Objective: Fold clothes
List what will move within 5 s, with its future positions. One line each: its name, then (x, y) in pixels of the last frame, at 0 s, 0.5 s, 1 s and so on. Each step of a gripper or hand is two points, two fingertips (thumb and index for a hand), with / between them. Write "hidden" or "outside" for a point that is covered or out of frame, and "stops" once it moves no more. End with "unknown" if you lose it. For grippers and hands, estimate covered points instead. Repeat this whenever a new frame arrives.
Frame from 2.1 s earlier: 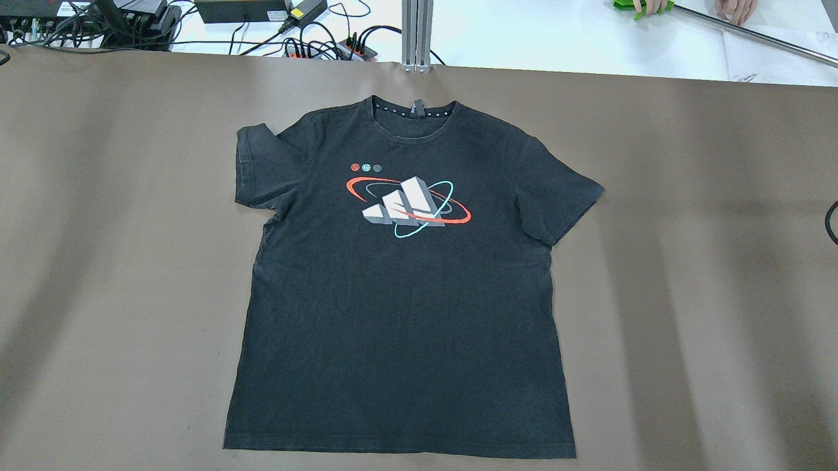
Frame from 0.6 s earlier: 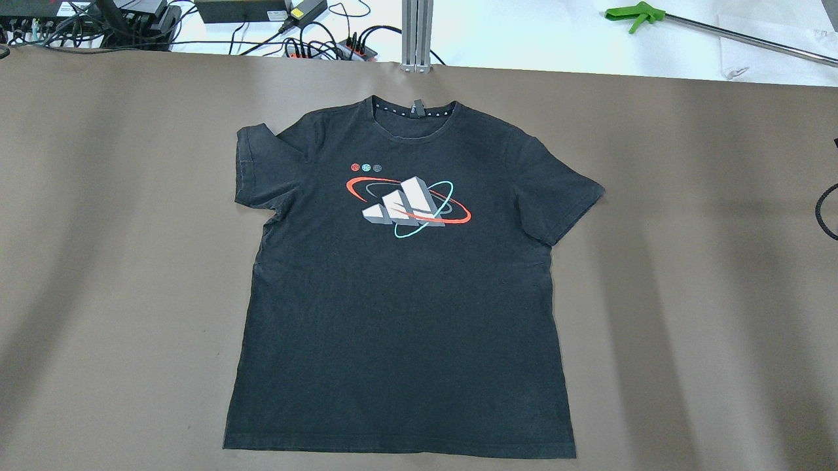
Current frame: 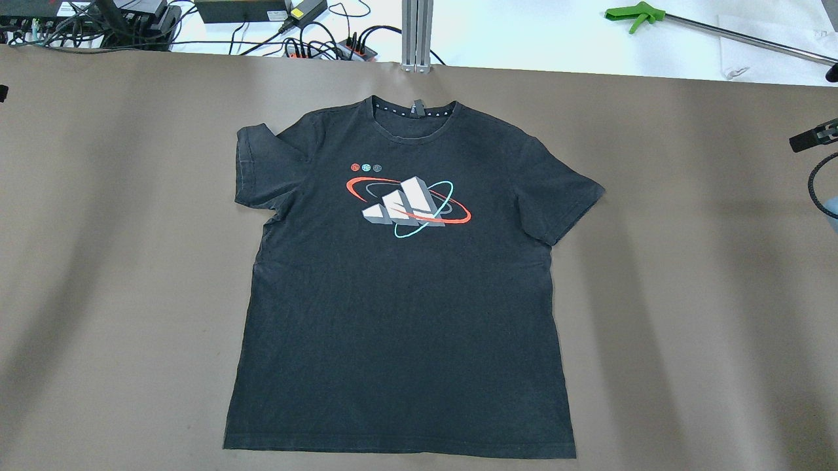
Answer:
robot's left gripper: outside/(2, 91) (20, 90)/(64, 99) (67, 90)/(105, 91) (124, 98)/(160, 92) (183, 111)/(218, 102) stops
robot's right gripper: (797, 144)/outside (751, 146)/(793, 135) (680, 143)/(719, 139) (654, 148)/(692, 147) (626, 154)/(664, 158) (589, 180)/(627, 183) (581, 191)/(619, 193) (578, 192)/(616, 194) (577, 196)/(610, 197) (584, 196)/(595, 197) (582, 191)/(583, 191)

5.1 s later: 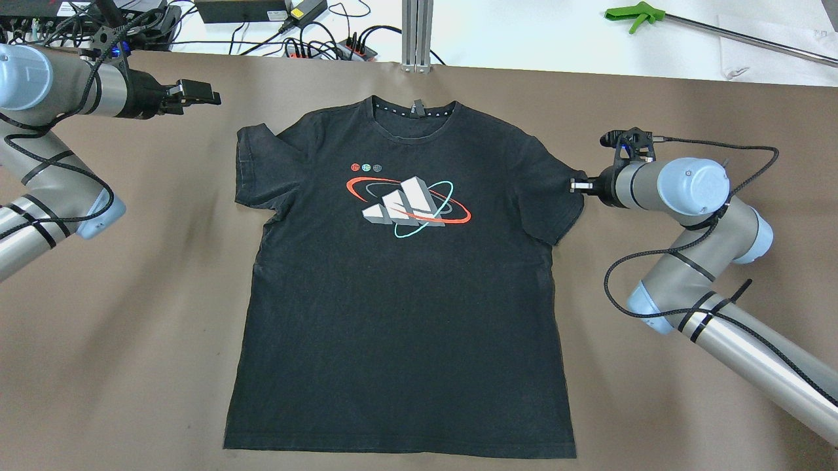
robot's left gripper: (185, 109)/(220, 100) (185, 109)/(220, 100) (185, 112)/(220, 103) (186, 112)/(221, 103) (193, 113)/(230, 115) (224, 137)/(261, 143) (224, 149)/(261, 156) (225, 151)/(257, 158) (232, 152)/(251, 156) (245, 146)/(247, 146) (265, 134)/(266, 134)
robot's right gripper: (578, 187)/(579, 188) (526, 144)/(527, 144) (476, 140)/(477, 140) (455, 140)/(487, 141) (467, 125)/(508, 129) (475, 126)/(516, 130) (481, 130)/(521, 134) stops

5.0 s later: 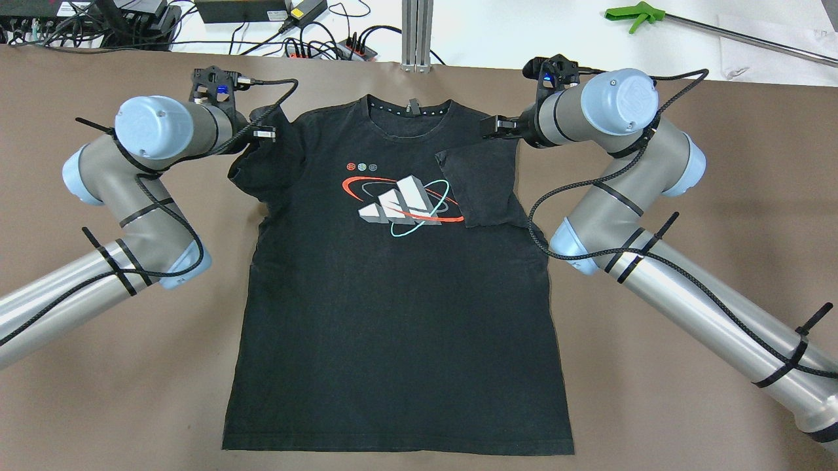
robot's left gripper: (264, 134)/(266, 134) (322, 143)/(324, 143) (345, 151)/(350, 151) (331, 146)/(370, 146) (332, 130)/(375, 124) (295, 145)/(339, 135) (258, 187)/(303, 170) (269, 234)/(311, 220) (233, 300)/(276, 290) (234, 331)/(278, 323) (230, 332)/(275, 324)
robot's right gripper: (485, 133)/(526, 137) (487, 134)/(528, 137) (497, 139)/(537, 142) (501, 141)/(540, 145) (501, 138)/(541, 142) (517, 155)/(558, 161) (529, 187)/(569, 193) (577, 239)/(615, 247) (583, 320)/(617, 332) (549, 393)/(585, 400) (543, 435)/(580, 438)

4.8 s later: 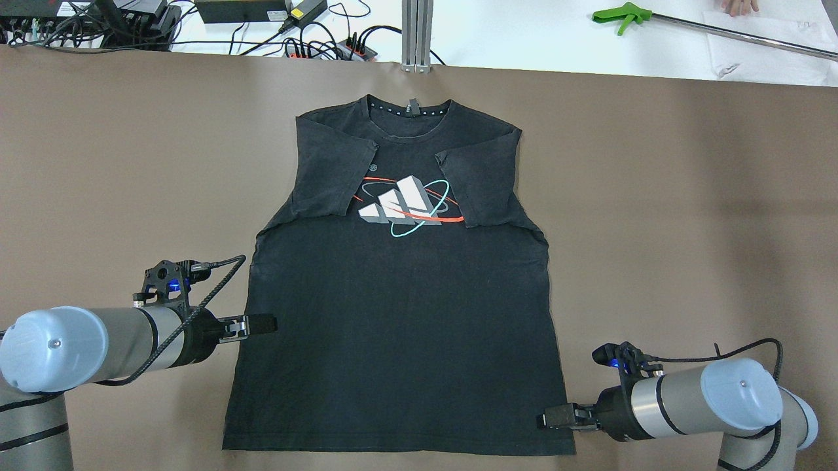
hand on the right: (720, 5)/(733, 16) (737, 6)/(752, 17) (753, 7)/(771, 18) (766, 8)/(785, 19) (757, 5)/(770, 18) stops
robot's left gripper: (231, 332)/(276, 324) (233, 332)/(277, 324) (239, 332)/(283, 324) (241, 333)/(285, 325) (241, 333)/(285, 325) (244, 333)/(288, 325) (248, 331)/(292, 324) (250, 331)/(294, 324) (253, 331)/(297, 323) (251, 331)/(295, 323) (218, 361)/(262, 355)
robot's right gripper: (538, 421)/(575, 425) (548, 439)/(582, 441) (571, 448)/(572, 448) (573, 450)/(575, 450) (561, 447)/(590, 449) (545, 441)/(578, 444) (544, 438)/(577, 442) (546, 436)/(577, 439) (555, 435)/(564, 436) (554, 433)/(555, 433) (544, 422)/(545, 422)

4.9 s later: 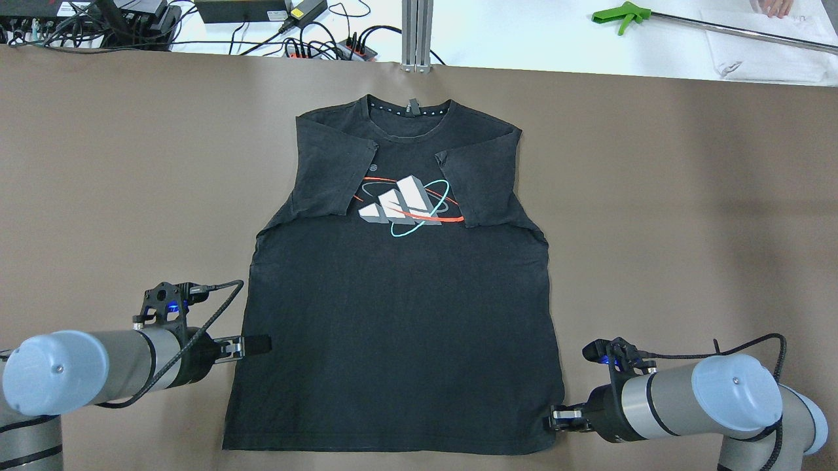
dark printed T-shirt: (402, 288) (401, 288) (401, 288) (401, 288) (401, 288) (401, 288) (401, 288) (405, 292) (410, 307) (415, 327) (419, 346)
robot's left gripper: (227, 350)/(271, 343) (192, 393)/(234, 388) (200, 427)/(242, 423) (218, 430)/(261, 427) (218, 431)/(259, 428) (227, 437)/(255, 436) (243, 441)/(245, 441) (259, 441)/(260, 441) (268, 470)/(269, 470) outside (249, 449)/(250, 449)
robot's right gripper: (545, 425)/(546, 425) (540, 417)/(541, 417) (535, 416)/(536, 416) (534, 416)/(535, 416) (534, 415)/(535, 415) (535, 414)/(537, 415) (535, 414)/(536, 415) (547, 406)/(548, 406) (596, 433)/(596, 433) outside (612, 411)/(612, 411)

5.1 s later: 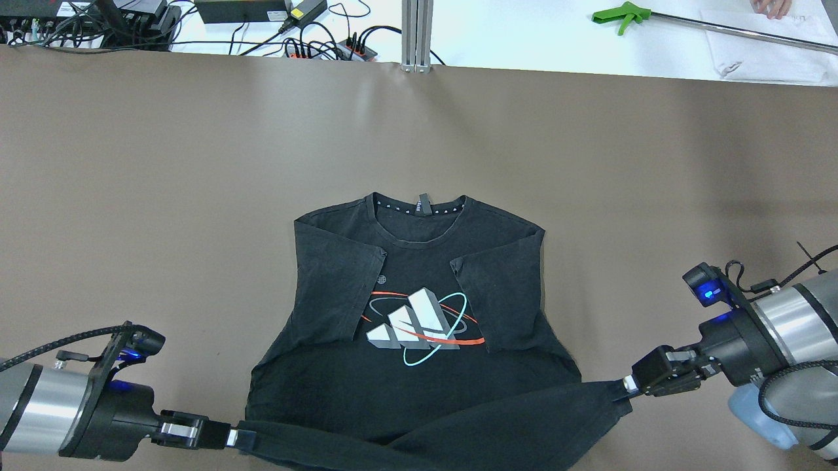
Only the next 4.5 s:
dark printed T-shirt: (420, 351) (419, 337) (416, 328) (414, 318) (414, 307) (417, 303) (420, 299) (426, 292) (431, 284) (427, 279)
robot's left gripper: (255, 441)/(256, 441) (253, 382)/(254, 381) (265, 331)/(266, 330) (257, 302)/(258, 301) (246, 268)/(247, 267) (251, 251)/(253, 250) (292, 237)/(294, 236) (294, 234)/(295, 234) (283, 221)/(285, 221) (275, 209)/(277, 209)
robot's right gripper: (607, 396)/(607, 397) (596, 346)/(596, 346) (575, 296)/(575, 296) (569, 264)/(569, 264) (584, 239)/(584, 240) (584, 227)/(584, 227) (563, 213)/(564, 214) (568, 208)/(569, 208) (580, 193)/(581, 193) (580, 180)/(581, 181)

